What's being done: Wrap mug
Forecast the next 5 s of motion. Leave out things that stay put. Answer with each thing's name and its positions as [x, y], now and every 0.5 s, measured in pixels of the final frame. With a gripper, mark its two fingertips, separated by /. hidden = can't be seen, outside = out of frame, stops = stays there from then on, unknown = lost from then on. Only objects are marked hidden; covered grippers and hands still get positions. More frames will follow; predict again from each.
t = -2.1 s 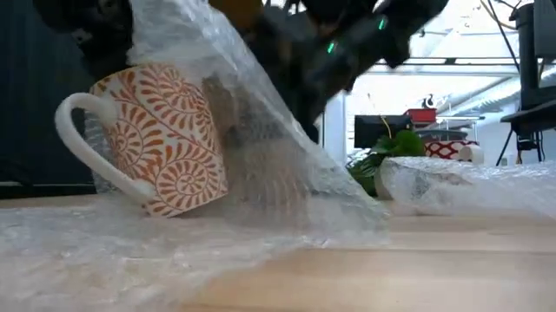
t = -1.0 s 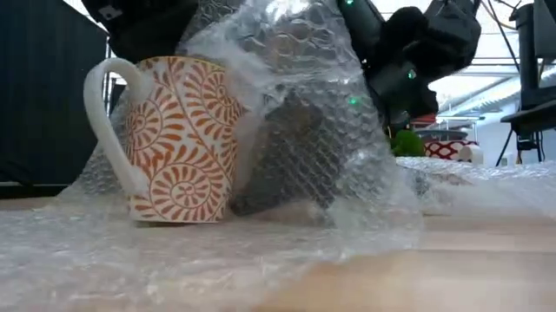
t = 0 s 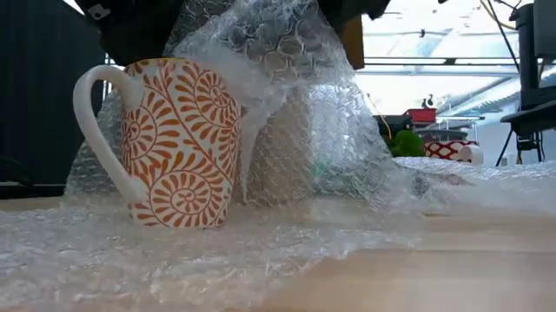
white mug with orange pattern: [175, 143] [175, 142] [173, 142] [170, 141] [167, 141] [167, 140] [168, 140] [167, 139] [164, 138] [147, 152] [132, 162]
bubble wrap sheet: [213, 185] [210, 187] [210, 186] [213, 184] [217, 182] [211, 183] [203, 183] [189, 184] [172, 184] [141, 163] [134, 153]
left gripper: [170, 94]/[155, 102] [173, 90]/[157, 97] [172, 90]/[156, 97] [169, 91]/[153, 99] [166, 93]/[150, 102] [165, 93]/[149, 102] [165, 92]/[149, 101] [169, 79]/[149, 85] [174, 58]/[149, 58] [195, 39]/[160, 44] [173, 49]/[136, 49]
right gripper: [239, 78]/[222, 61] [236, 84]/[218, 70] [236, 80]/[217, 68] [237, 69]/[217, 59] [239, 59]/[217, 50] [235, 58]/[214, 48] [230, 60]/[210, 48] [226, 65]/[208, 51] [223, 73]/[208, 57] [227, 102]/[217, 83] [248, 123]/[235, 104]

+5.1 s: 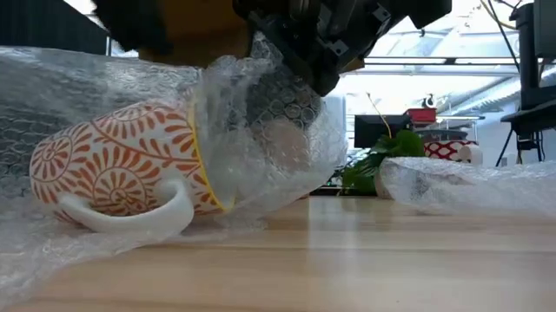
white mug with orange pattern: [130, 163] [155, 159] [210, 132] [202, 128] [188, 125] [184, 126] [168, 124] [168, 124] [160, 124] [151, 130] [151, 130]
bubble wrap sheet: [135, 153] [143, 163] [191, 163] [198, 163] [182, 149] [178, 149] [174, 151] [174, 153] [177, 155] [180, 159] [179, 159]
left gripper: [165, 52]/[129, 49] [109, 87]/[74, 91] [143, 152]/[113, 160] [140, 148]/[98, 164] [125, 140]/[75, 165] [117, 134]/[69, 160] [113, 113]/[65, 139] [113, 108]/[65, 134] [112, 94]/[70, 120] [109, 91]/[74, 113] [109, 91]/[74, 113]
right gripper: [252, 126]/[239, 106] [274, 126]/[261, 106] [269, 69]/[248, 56] [240, 59]/[219, 42] [249, 36]/[220, 22] [252, 31]/[222, 17] [248, 31]/[217, 17] [254, 34]/[222, 19] [250, 21]/[219, 19] [212, 52]/[182, 43] [210, 48]/[181, 38]

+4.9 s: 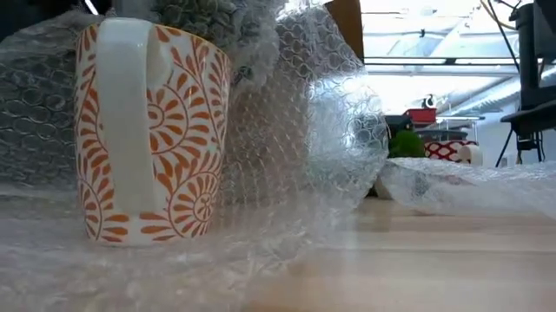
white mug with orange pattern: [151, 130] [151, 131] [153, 131] [154, 132] [154, 132] [154, 132] [154, 132] [155, 132] [155, 132] [155, 132] [163, 133]
bubble wrap sheet: [179, 159] [179, 159] [180, 159] [181, 159] [182, 159] [182, 159] [170, 169] [159, 176] stops
right gripper: [208, 54]/[178, 43] [217, 26]/[191, 17] outside outside outside [366, 55]/[330, 13] [252, 49]/[258, 16] [189, 75]/[206, 41] [182, 97]/[194, 57] [178, 101]/[191, 59] [191, 107]/[200, 61]

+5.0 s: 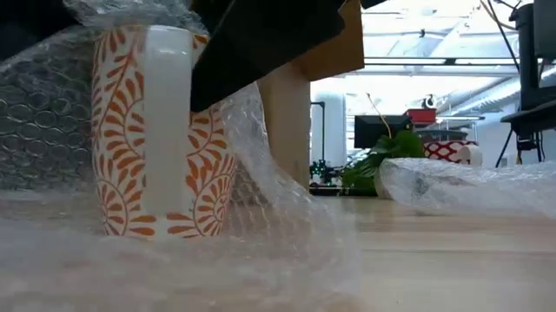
white mug with orange pattern: [163, 133] [169, 132] [169, 133] [171, 133] [200, 117] [233, 103] [248, 118] [258, 116] [247, 108] [235, 132] [244, 137]
bubble wrap sheet: [158, 179] [169, 178] [169, 179] [171, 179] [207, 177] [264, 176] [260, 190] [263, 187] [251, 182] [228, 195] [228, 198]
left gripper: [117, 91]/[83, 113] [120, 87]/[87, 108] [143, 69]/[117, 91] [153, 69]/[127, 91] [179, 65]/[154, 87] [204, 66]/[181, 87] [223, 68]/[198, 90] [235, 62]/[209, 83] [234, 54]/[208, 75] [228, 74]/[204, 95] [235, 78]/[208, 97]
right gripper: [191, 107]/[200, 61] [235, 3]/[210, 10] [202, 94]/[204, 43] [182, 129]/[195, 74] [203, 93]/[218, 60] [228, 66]/[241, 46] [249, 123]/[252, 81] [264, 127]/[261, 82] [245, 105]/[252, 68] [209, 136]/[230, 91] [238, 123]/[248, 82]

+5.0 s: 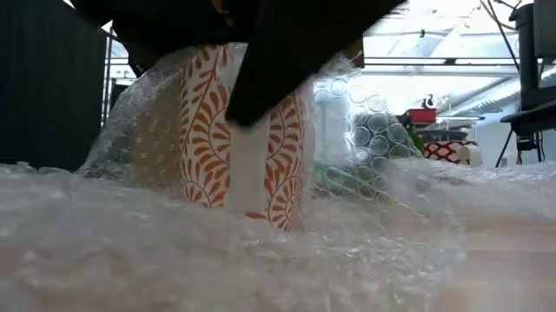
bubble wrap sheet: [228, 198] [208, 160] [230, 158] [252, 156] [252, 156] [252, 156] [252, 156] [251, 152] [243, 140] [218, 125] [203, 124]
left gripper: [235, 78]/[208, 97] [174, 35]/[143, 48] [152, 65]/[113, 78] [130, 95]/[83, 108] [130, 95]/[83, 108] [130, 95]/[83, 108] [129, 96]/[82, 109] [123, 103]/[74, 118] [107, 119]/[56, 139] [99, 127]/[53, 142] [93, 110]/[53, 124]
right gripper: [238, 123]/[248, 82] [265, 17]/[248, 9] [308, 24]/[280, 17] [352, 30]/[313, 26] [347, 35]/[308, 26] [369, 56]/[321, 43] [378, 46]/[332, 35] [415, 3]/[374, 0] outside [446, 23]/[413, 0] [428, 23]/[398, 0]

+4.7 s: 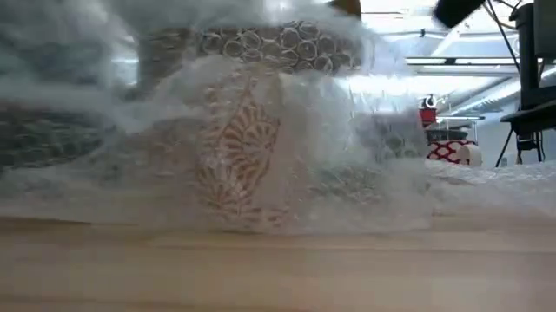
white mug with orange pattern: [248, 146] [248, 146] [248, 146] [261, 145] [279, 142] [262, 146] [253, 146] stops
bubble wrap sheet: [208, 120] [199, 126] [189, 133] [199, 127] [221, 121] [229, 121] [228, 120] [223, 122] [214, 124] [206, 124] [205, 125]
left gripper: [96, 130]/[52, 143] [92, 97]/[54, 111] [88, 63]/[56, 80] [93, 40]/[65, 56] [110, 28]/[83, 42] [214, 23]/[191, 25] [250, 35]/[227, 35] [251, 48]/[225, 46] [246, 52]/[220, 48] [202, 40]/[178, 41] [132, 21]/[114, 30]
right gripper: [446, 23]/[413, 0] [417, 24]/[389, 0] [388, 26]/[365, 0] [381, 49]/[356, 20] [381, 82]/[353, 50] [351, 45]/[317, 36] [326, 22]/[304, 9] outside [268, 96]/[257, 62] [258, 137]/[259, 79] [255, 138]/[257, 79]

